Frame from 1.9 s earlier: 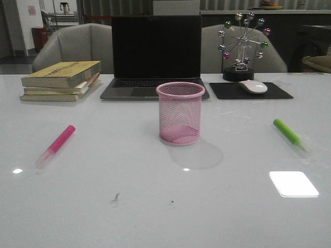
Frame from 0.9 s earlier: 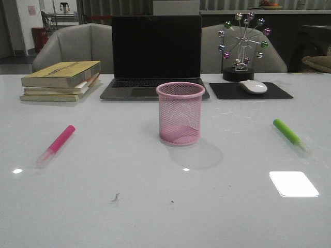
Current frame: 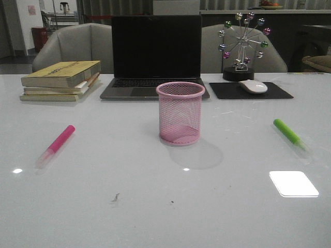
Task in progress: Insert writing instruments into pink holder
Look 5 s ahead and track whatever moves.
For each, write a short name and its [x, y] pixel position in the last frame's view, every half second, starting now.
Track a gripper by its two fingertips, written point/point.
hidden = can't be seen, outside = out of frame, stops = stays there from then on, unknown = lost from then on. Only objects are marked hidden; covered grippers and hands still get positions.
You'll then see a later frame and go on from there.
green highlighter pen: [292, 137] [292, 137] [292, 137] [292, 137] [292, 137] [292, 137] [294, 137] [297, 137] [287, 97] [243, 16] [183, 65]
robot's right gripper: outside outside outside outside outside [277, 74]/[300, 75] [279, 124]/[301, 125] [278, 131]/[293, 132] [271, 117]/[285, 118] outside [173, 40]/[185, 40]

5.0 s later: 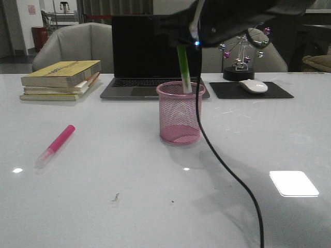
green highlighter pen: [183, 64] [182, 88] [177, 103] stops
robot's left gripper: outside outside outside outside outside outside [46, 51]/[72, 47] [68, 110]/[88, 108] [60, 130]/[80, 131] [63, 133]/[80, 134] [72, 134]/[81, 135]
robot's right gripper: [173, 37]/[186, 37] [171, 70]/[184, 70] [182, 25]/[200, 24] outside outside outside outside outside outside outside outside

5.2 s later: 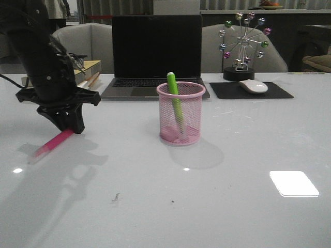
pink highlighter pen: [53, 144] [96, 71] [138, 24] [168, 62] [186, 93] [181, 105] stops
robot's left gripper: [74, 132]/[83, 132] [110, 46]/[118, 45] outside [185, 28]/[195, 26] [195, 50]/[207, 48] [196, 31]/[219, 28] outside outside outside outside outside

